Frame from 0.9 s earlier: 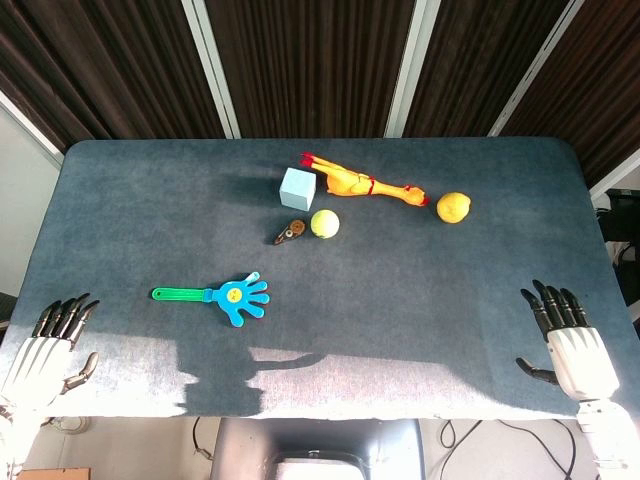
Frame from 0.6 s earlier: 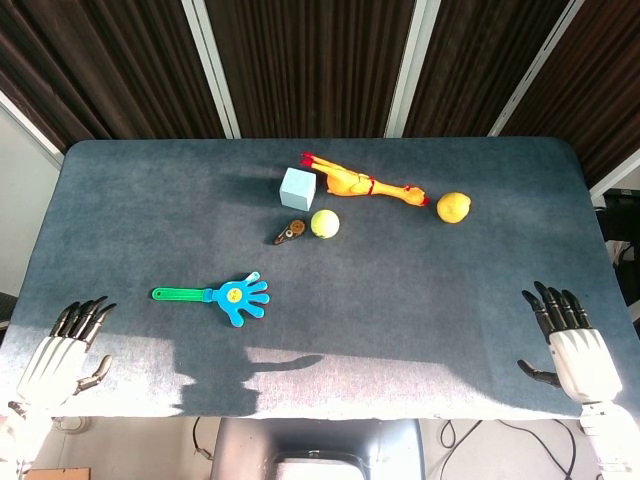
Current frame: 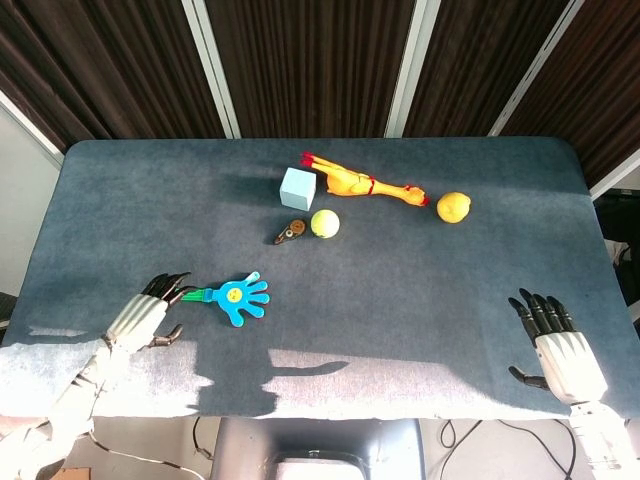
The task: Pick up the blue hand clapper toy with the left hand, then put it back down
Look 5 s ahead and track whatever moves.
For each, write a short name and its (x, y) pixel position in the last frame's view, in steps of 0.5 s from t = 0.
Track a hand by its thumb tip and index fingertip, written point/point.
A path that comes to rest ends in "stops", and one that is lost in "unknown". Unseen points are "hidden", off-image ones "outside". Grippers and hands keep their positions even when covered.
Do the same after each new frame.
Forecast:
blue hand clapper toy with green handle: (218, 296) (218, 296) (218, 296) (217, 295) (217, 288) (222, 278) (187, 256) (208, 286) (208, 274) (121, 227) (199, 280)
left robot hand: (181, 326)/(197, 288) (194, 309)/(207, 280) (204, 308)/(216, 286) (211, 302)/(217, 287) (211, 295)/(217, 280) (212, 290)/(217, 273) (186, 296)/(194, 276) (198, 306)/(207, 288) (191, 288)/(197, 268) (113, 256)/(125, 252) (185, 294)/(193, 278)

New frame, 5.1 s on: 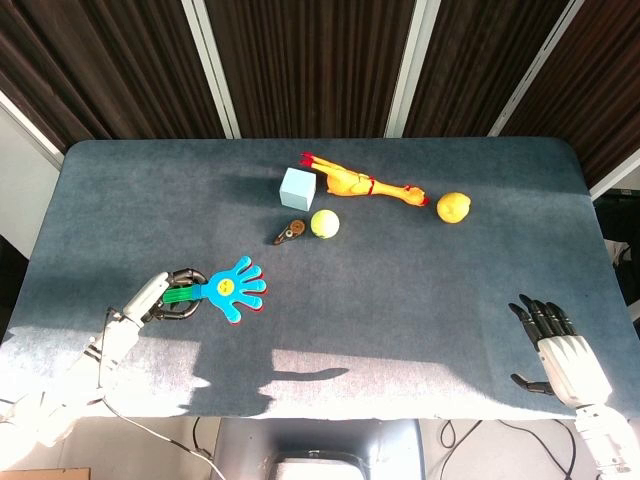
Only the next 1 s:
left robot hand: (199, 301)/(207, 283) (205, 302)/(213, 284) (214, 302)/(221, 264)

